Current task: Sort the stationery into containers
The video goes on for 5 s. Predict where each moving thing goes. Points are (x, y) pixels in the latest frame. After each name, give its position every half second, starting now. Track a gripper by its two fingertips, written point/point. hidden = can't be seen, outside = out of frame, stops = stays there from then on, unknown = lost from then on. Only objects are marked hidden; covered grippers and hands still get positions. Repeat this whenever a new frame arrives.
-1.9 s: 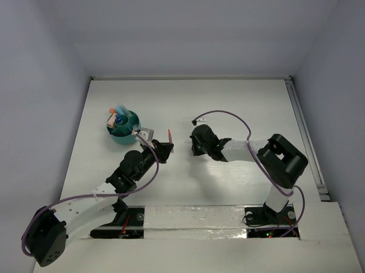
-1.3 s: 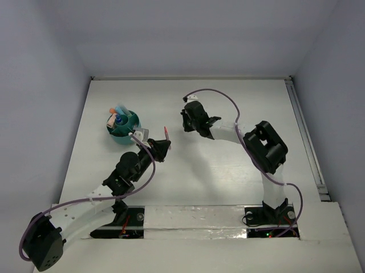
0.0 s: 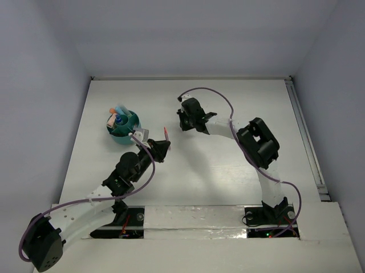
pink highlighter pen: (167, 139) (167, 139) (167, 139) (167, 139) (167, 139) (168, 139) (168, 140) (169, 140) (164, 138) (158, 136) (151, 136)
left gripper: (170, 142)/(169, 144) (170, 142)/(169, 144) (170, 142)/(169, 144) (170, 142)/(169, 144) (170, 142)/(170, 144) (171, 142)/(171, 144) (171, 143)/(171, 145) (172, 143)/(171, 145) (167, 141)/(167, 143) (161, 139)/(161, 142) (154, 138)/(154, 141)
right gripper: (183, 131)/(181, 125) (181, 121)/(179, 116) (184, 126)/(182, 122) (186, 128)/(184, 124) (187, 128)/(184, 123) (191, 133)/(187, 129) (195, 139)/(185, 136) (193, 141)/(186, 138) (189, 165)/(184, 161) (187, 179)/(181, 177) (183, 191)/(176, 189)

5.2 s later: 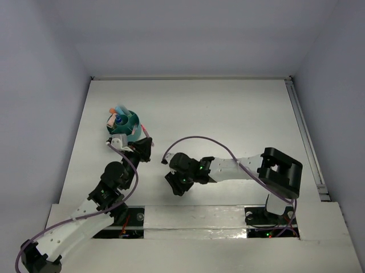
pink highlighter pen: (148, 135) (146, 135) (151, 136) (152, 135) (152, 135) (151, 135) (152, 135) (153, 136) (154, 136) (156, 137) (157, 137)
left gripper: (152, 138)/(152, 140) (150, 137)/(150, 140) (155, 139)/(155, 141) (156, 138)/(156, 141) (156, 138)/(156, 140) (155, 138)/(155, 140) (156, 138)/(156, 140) (157, 138)/(157, 141) (158, 139)/(158, 141) (160, 140)/(160, 142) (161, 140)/(161, 142)
right gripper: (181, 196)/(175, 193) (181, 192)/(177, 189) (175, 182)/(173, 180) (184, 186)/(182, 184) (189, 188)/(186, 186) (186, 190)/(183, 187) (187, 185)/(184, 184) (190, 181)/(187, 179) (193, 173)/(190, 170) (190, 160)/(186, 157) (190, 154)/(187, 152)

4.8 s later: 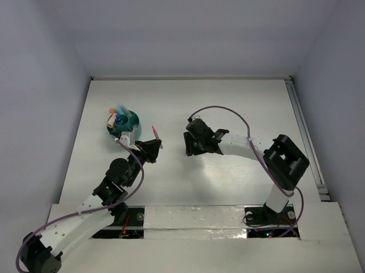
right gripper: (189, 156)/(186, 153) (192, 152)/(189, 149) (195, 153)/(190, 149) (193, 158)/(185, 156) (190, 164)/(179, 165) (193, 167)/(182, 164) (189, 170)/(181, 167) (185, 168)/(179, 165) (181, 164)/(176, 160) (182, 161)/(180, 157) (185, 159)/(183, 157)

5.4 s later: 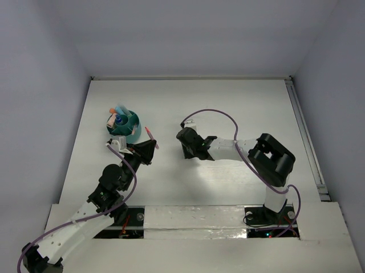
pink highlighter pen: (152, 138) (152, 138) (153, 138) (165, 142) (178, 148) stops
clear pen cap: (189, 160) (190, 160) (192, 162) (196, 151) (190, 126) (181, 129) (179, 128) (177, 131) stops
left gripper: (156, 140)/(156, 143) (156, 140)/(156, 143) (158, 141)/(158, 143) (168, 145)/(168, 148) (180, 151)/(180, 153) stops
right gripper: (186, 159)/(185, 157) (188, 159)/(186, 158) (190, 161)/(189, 159) (194, 149)/(193, 147) (187, 121)/(187, 119) (178, 124)/(178, 122) (176, 124)/(176, 122) (175, 127)/(175, 125) stops

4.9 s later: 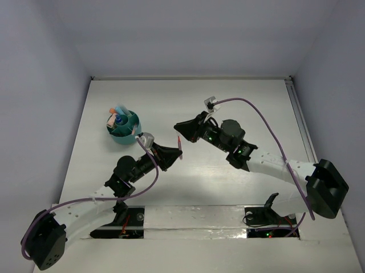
clear pen cap: (177, 131) (178, 130) (179, 131) (179, 132) (178, 133) (177, 135) (177, 137) (179, 139) (180, 139) (180, 141) (178, 142)
right gripper: (174, 128)/(174, 126) (175, 126)/(175, 124) (176, 127)/(176, 125) (176, 128)/(176, 125) (175, 129)/(175, 127) (174, 131)/(174, 129) (174, 133)/(173, 130) (176, 135)/(176, 133) (177, 135)/(177, 133) (178, 137)/(177, 135) (176, 139)/(176, 137)

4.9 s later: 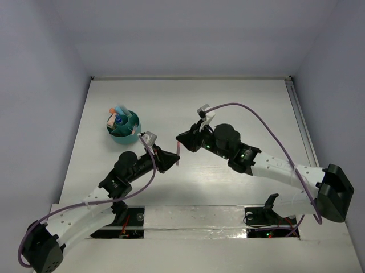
pink highlighter pen: (178, 154) (176, 154) (175, 156) (175, 155) (175, 148) (176, 144) (176, 145) (178, 146) (176, 144) (167, 129) (151, 117)
clear pen cap: (178, 142) (176, 144) (174, 146) (173, 145) (175, 137) (175, 134) (176, 134) (177, 136) (176, 133) (168, 119) (153, 107)
left gripper: (180, 156)/(180, 159) (177, 157)/(177, 160) (176, 159)/(176, 161) (177, 158)/(177, 160) (177, 150)/(177, 153) (178, 147)/(178, 150) (178, 147)/(178, 150) (180, 150)/(180, 152) (176, 147)/(178, 150) (156, 137)/(168, 142) (136, 134)/(149, 138)
right gripper: (176, 139)/(176, 137) (174, 141)/(174, 138) (171, 143)/(171, 140) (171, 143)/(171, 140) (179, 149)/(171, 142) (183, 152)/(171, 143) (184, 152)/(172, 143) (182, 150)/(171, 142) (172, 141)/(171, 138) (164, 126)/(163, 124) (148, 114)/(147, 111)

